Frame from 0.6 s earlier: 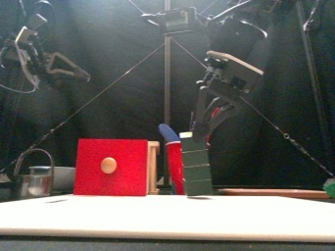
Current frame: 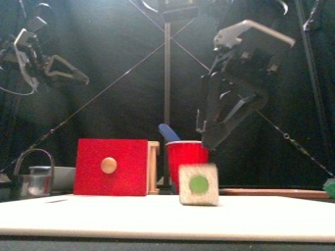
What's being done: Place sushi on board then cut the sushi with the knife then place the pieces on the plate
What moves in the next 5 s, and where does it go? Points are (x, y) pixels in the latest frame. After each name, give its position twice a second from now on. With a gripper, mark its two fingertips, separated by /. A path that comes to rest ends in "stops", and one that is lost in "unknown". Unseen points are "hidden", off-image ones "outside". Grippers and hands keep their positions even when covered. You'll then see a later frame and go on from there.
green toy sushi roll: (198, 184) (194, 185) (190, 187) (190, 187) (194, 187) (209, 187) (220, 187) stops
left gripper: (88, 80)/(86, 84) (88, 80)/(86, 84) (88, 81)/(86, 85) (87, 84)/(85, 88) (86, 85)/(84, 90) (86, 85)/(84, 90) (86, 86)/(84, 90) (85, 87)/(83, 92) (85, 87)/(83, 92) (85, 87)/(83, 92) (87, 84)/(85, 89)
right gripper: (209, 149)/(200, 133) (216, 139)/(201, 120) (221, 140)/(199, 120) (208, 158)/(183, 152) (207, 178)/(192, 172) (218, 178)/(211, 173) (243, 161)/(234, 158) (275, 154)/(257, 148) (273, 183)/(249, 183) (257, 188)/(235, 186) (250, 150)/(234, 146)

